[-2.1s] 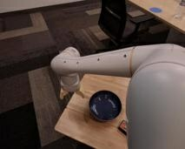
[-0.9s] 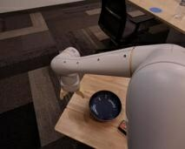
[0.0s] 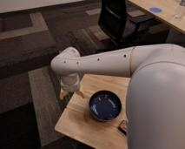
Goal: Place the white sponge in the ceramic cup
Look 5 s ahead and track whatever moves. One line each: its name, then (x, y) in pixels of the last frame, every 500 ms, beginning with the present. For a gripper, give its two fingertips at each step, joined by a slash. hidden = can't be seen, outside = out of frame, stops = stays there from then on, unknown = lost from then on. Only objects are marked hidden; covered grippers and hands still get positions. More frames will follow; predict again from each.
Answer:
robot's right gripper: (64, 98)/(82, 96) (64, 98)/(82, 96) (68, 96)/(85, 93) (86, 88)/(103, 85) (102, 84)/(119, 82) (105, 84)/(120, 80) (115, 87)/(124, 76) (116, 87)/(124, 75) (121, 84)/(126, 72) (136, 79)/(138, 67) (139, 78)/(140, 67)

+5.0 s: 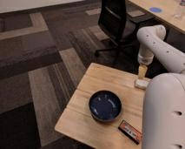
white sponge: (143, 85) (143, 85) (143, 85) (143, 84) (142, 83) (142, 82) (149, 78) (158, 73) (166, 77) (166, 77) (164, 83)
robot's right gripper: (139, 78)/(140, 67) (138, 79)/(139, 68) (142, 84)/(142, 72) (142, 86)/(142, 75) (143, 89)/(143, 77) (142, 85)/(142, 80) (147, 74)/(147, 73) (157, 72)/(157, 71) (165, 75)/(165, 74) (165, 75)/(165, 74) (161, 80)/(161, 78)

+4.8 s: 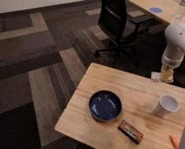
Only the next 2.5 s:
white sponge: (162, 77) (167, 90) (174, 99) (179, 100) (176, 102) (174, 103)
robot's right gripper: (161, 76)/(161, 75) (167, 88)/(166, 86) (177, 97)/(177, 96) (183, 98)/(182, 97) (178, 100)/(178, 98) (176, 101)/(175, 99)

